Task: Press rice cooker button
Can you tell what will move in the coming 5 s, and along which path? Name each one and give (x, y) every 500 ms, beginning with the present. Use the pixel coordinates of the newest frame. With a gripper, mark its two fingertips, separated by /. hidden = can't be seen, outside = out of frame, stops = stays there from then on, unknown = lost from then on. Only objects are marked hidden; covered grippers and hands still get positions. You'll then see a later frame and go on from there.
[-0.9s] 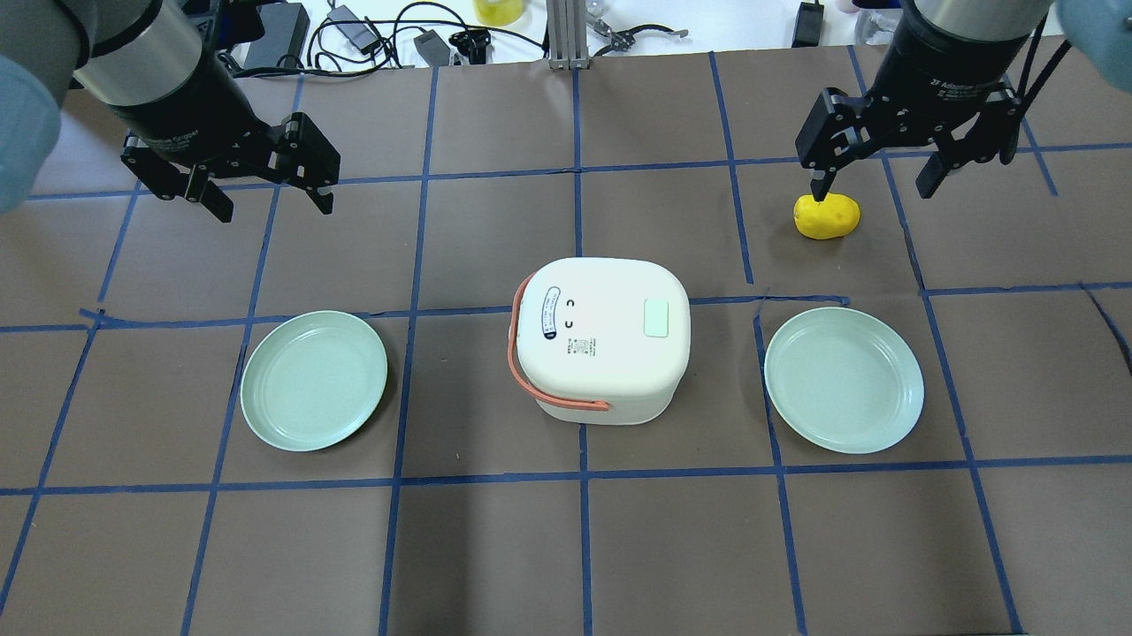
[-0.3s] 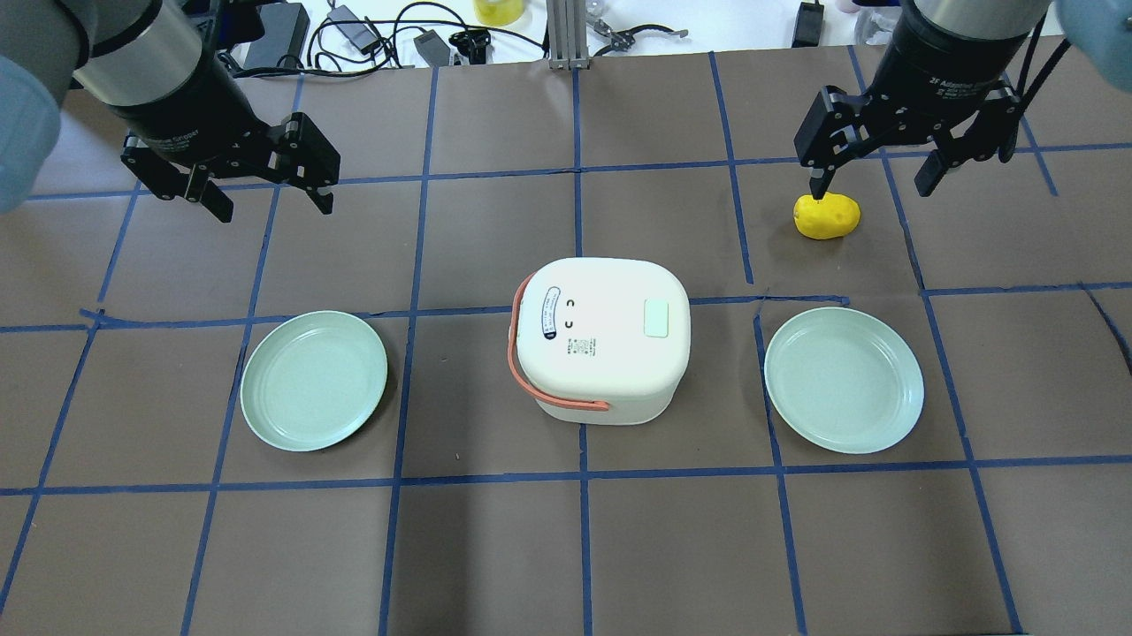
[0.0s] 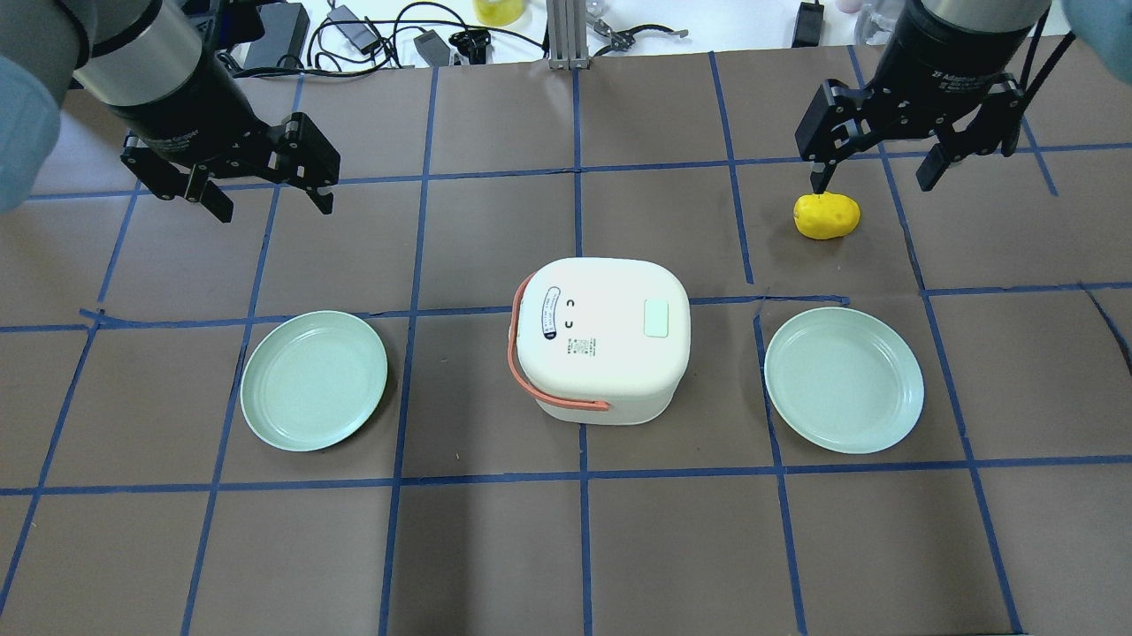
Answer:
robot's right gripper: (821, 185)/(919, 183) (822, 192)/(921, 189) (816, 196)/(913, 194) (772, 225)/(833, 230) (719, 269)/(719, 269) (680, 305)/(680, 305) (666, 319)/(666, 319) stops

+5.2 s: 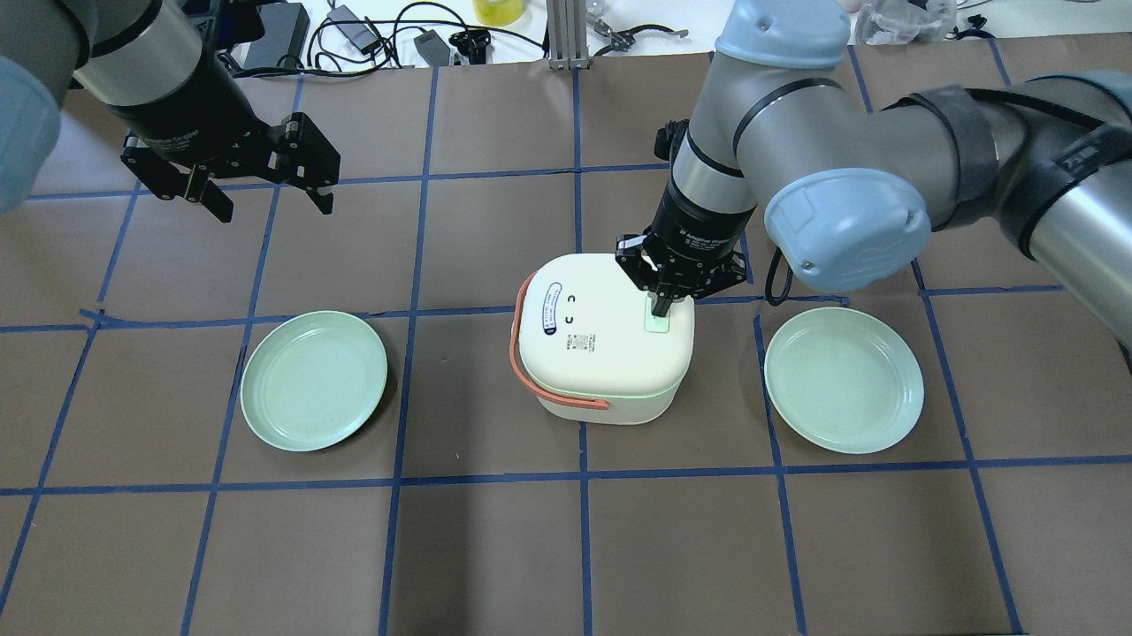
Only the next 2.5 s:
robot's right gripper: (660, 309)/(660, 309) (645, 250)/(684, 260) (696, 168)/(792, 184) (802, 145)/(900, 157) (807, 179)/(904, 190) (789, 192)/(886, 207)

